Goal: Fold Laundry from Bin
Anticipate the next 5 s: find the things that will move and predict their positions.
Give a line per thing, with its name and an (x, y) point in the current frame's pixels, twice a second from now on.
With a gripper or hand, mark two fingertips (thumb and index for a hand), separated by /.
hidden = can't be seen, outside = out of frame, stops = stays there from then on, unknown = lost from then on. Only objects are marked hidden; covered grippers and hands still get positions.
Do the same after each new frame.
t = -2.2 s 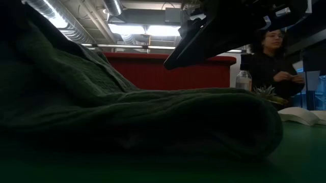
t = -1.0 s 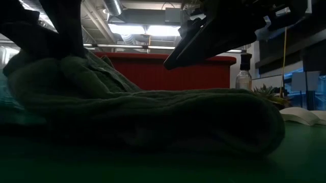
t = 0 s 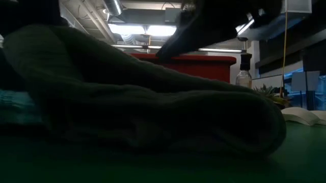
dark green button shirt: (132, 99) (127, 97) (126, 96) (126, 96) (126, 96) (126, 96) (125, 97) (121, 99) (117, 102) (121, 102) (135, 103)
left gripper: (59, 43)/(48, 46) (38, 37)/(28, 40) (35, 34)/(25, 36) (35, 32)/(24, 35) (35, 31)/(25, 34) (36, 31)/(25, 34) (36, 31)/(25, 34) outside outside (33, 38)/(23, 43) (55, 38)/(44, 43)
right gripper: (159, 60)/(156, 55) (139, 49)/(135, 46) (132, 57)/(128, 50) (129, 66)/(123, 58) (126, 79)/(117, 69) (123, 86)/(114, 76) (121, 89)/(113, 79) (119, 88)/(113, 78) (117, 88)/(112, 77) stops

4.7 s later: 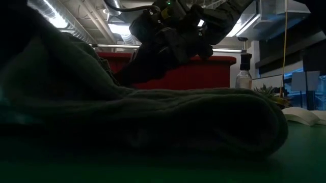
dark green button shirt: (125, 102) (143, 103) (146, 106) (151, 109) (158, 112) (163, 112) (160, 113) (155, 114) (163, 111) (160, 86) (89, 97)
left gripper: (33, 38)/(23, 43) (69, 38)/(59, 43) (83, 54)/(71, 58) (97, 70)/(83, 73) (108, 86)/(92, 87) (115, 94)/(94, 94) (102, 112)/(76, 104) (97, 114)/(76, 109) (115, 94)/(99, 97) (117, 51)/(104, 53) (64, 25)/(53, 28)
right gripper: (116, 87)/(112, 78) (116, 87)/(112, 79) (116, 87)/(112, 79) (116, 87)/(112, 79) (116, 88)/(112, 79) (117, 88)/(113, 80) (119, 91)/(115, 84) (120, 93)/(116, 86) (121, 93)/(117, 87) (122, 58)/(118, 53) (99, 36)/(97, 29)

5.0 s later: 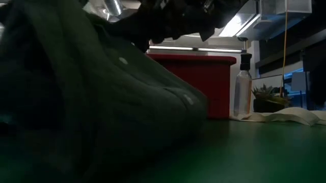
dark green button shirt: (89, 97) (76, 77) (64, 53) (50, 32) (33, 23) (23, 18) (21, 30) (25, 42) (31, 50) stops
left gripper: (64, 25)/(53, 28) (36, 10)/(25, 13) outside outside outside outside (15, 20)/(5, 23) (23, 33)/(12, 36) (34, 50)/(21, 52) (41, 43)/(23, 46) (47, 37)/(25, 39)
right gripper: (99, 36)/(97, 29) (86, 16)/(84, 11) (81, 13)/(78, 8) (76, 14)/(74, 9) (66, 18)/(64, 13) outside (48, 25)/(46, 20) (55, 40)/(51, 32) (66, 57)/(60, 48) (75, 53)/(66, 44) (85, 48)/(73, 40)

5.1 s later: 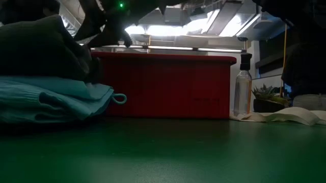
dark green button shirt: (33, 51) (33, 57) (33, 64) (35, 66) (37, 65) (38, 65) (37, 64) (37, 64) (37, 64) (38, 65) (38, 69)
left gripper: (48, 36)/(25, 38) (36, 48)/(16, 50) (23, 61)/(6, 61) (27, 55)/(14, 54) (43, 36)/(32, 34) (46, 42)/(31, 41) (45, 62)/(27, 62) (44, 70)/(26, 70) (45, 56)/(32, 57) (44, 33)/(37, 35) (25, 17)/(18, 18)
right gripper: (87, 47)/(74, 39) (86, 65)/(75, 57) (84, 84)/(75, 74) (87, 79)/(77, 70) (91, 58)/(79, 52) (90, 57)/(78, 51) (93, 79)/(82, 73) (101, 98)/(90, 91) (96, 79)/(84, 72) (83, 53)/(69, 44) (72, 70)/(51, 58)

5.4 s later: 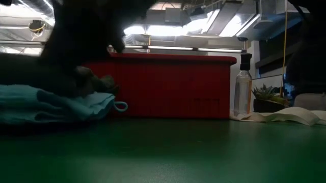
dark green button shirt: (38, 73) (38, 85) (38, 84) (41, 76) stops
teal drawstring shorts: (44, 105) (44, 113) (44, 112) (44, 108) stops
left gripper: (9, 5)/(3, 4) (4, 29)/(0, 28) (2, 28)/(0, 27) outside (44, 29)/(39, 29) (78, 42)/(72, 41) (78, 38)/(72, 38) (79, 28)/(72, 29) (81, 24)/(75, 25) (84, 25)/(77, 26) (87, 26)/(80, 27)
right gripper: (64, 84)/(37, 69) (57, 125)/(42, 98) (55, 116)/(37, 91) (76, 26)/(58, 17) (100, 56)/(96, 52) (106, 89)/(101, 84) (112, 68)/(107, 64) (140, 31)/(135, 28) (159, 37)/(154, 34) (161, 43)/(156, 41) (163, 49)/(157, 47)
human hand on the right: outside (287, 65)/(285, 67) (275, 65)/(273, 68) (260, 75)/(258, 77) outside outside outside outside outside outside outside

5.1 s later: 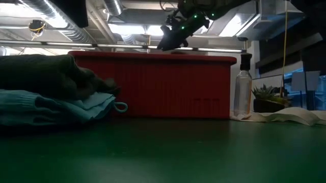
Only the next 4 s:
beige garment: hidden hidden hidden hidden hidden hidden hidden (184, 66) (194, 46)
left gripper: (88, 26)/(81, 27) (94, 35)/(87, 35) (94, 35)/(87, 36) (94, 35)/(87, 36) (94, 35)/(87, 36) (94, 35)/(87, 36) (95, 34)/(88, 35) (102, 30)/(95, 30) (108, 24)/(101, 24)
right gripper: (164, 50)/(157, 48) (171, 71)/(163, 69) (177, 89)/(168, 86) (178, 103)/(170, 101) (178, 108)/(174, 107) (175, 99)/(173, 98) (171, 71)/(169, 70) (173, 49)/(170, 47) outside

